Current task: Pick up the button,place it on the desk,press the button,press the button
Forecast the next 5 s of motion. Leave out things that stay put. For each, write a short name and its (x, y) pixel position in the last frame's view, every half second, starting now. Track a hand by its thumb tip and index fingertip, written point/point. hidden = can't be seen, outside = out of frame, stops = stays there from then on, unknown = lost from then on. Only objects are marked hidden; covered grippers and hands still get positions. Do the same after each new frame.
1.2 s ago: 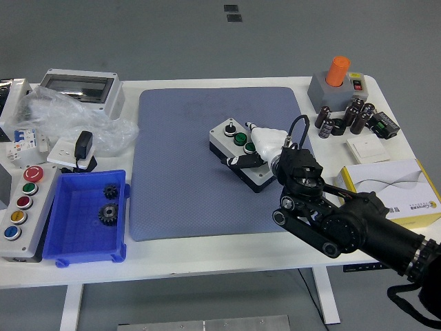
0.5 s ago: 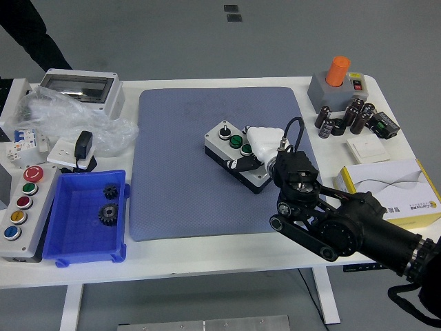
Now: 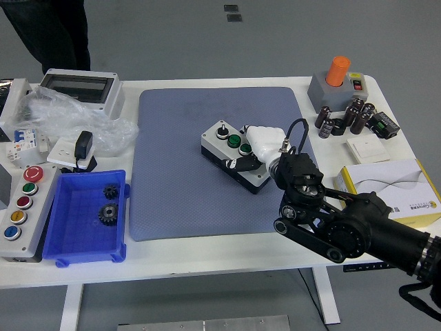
grey button box: (238, 157) (212, 159) (201, 170) (210, 172) (214, 171) stops
robot hand: (223, 163)/(241, 130) (203, 171)/(209, 132) (197, 186)/(189, 145) (206, 188)/(198, 148) (210, 186)/(202, 147) (211, 187)/(204, 148) (212, 190)/(204, 150) (217, 186)/(205, 144) (226, 176)/(218, 127) (243, 175)/(245, 121) (256, 185)/(245, 151)
human hand on the left: outside (60, 47)/(58, 62) (130, 60)/(125, 75) outside (133, 55)/(131, 59) (138, 55)/(136, 58) (146, 54)/(144, 58) (154, 55)/(154, 59) (154, 55)/(153, 59) stops
human hand on the right: outside (154, 1)/(159, 8) outside (254, 50)/(259, 51) (266, 64)/(271, 64) stops

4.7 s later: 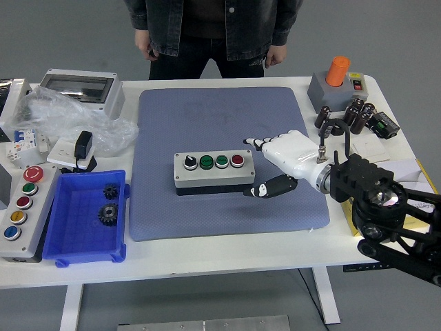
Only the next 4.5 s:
robot hand: (244, 192)/(244, 141) (265, 179)/(245, 158) (258, 183)/(241, 159) (257, 179)/(240, 158) (252, 178)/(236, 155) (249, 155)/(233, 131) (238, 148)/(249, 102) (268, 129)/(267, 106) (304, 112)/(281, 110) (311, 105)/(285, 113)
human hand on the left: (157, 54)/(155, 59) (157, 54)/(155, 59) (157, 54)/(155, 59) (155, 53)/(153, 57) (130, 50)/(128, 54) (48, 57)/(44, 61) outside outside outside outside
human hand on the right: (267, 67)/(271, 65) (266, 67)/(271, 65) (266, 67)/(271, 65) (263, 67)/(268, 65) (253, 68)/(258, 66) outside outside outside outside outside

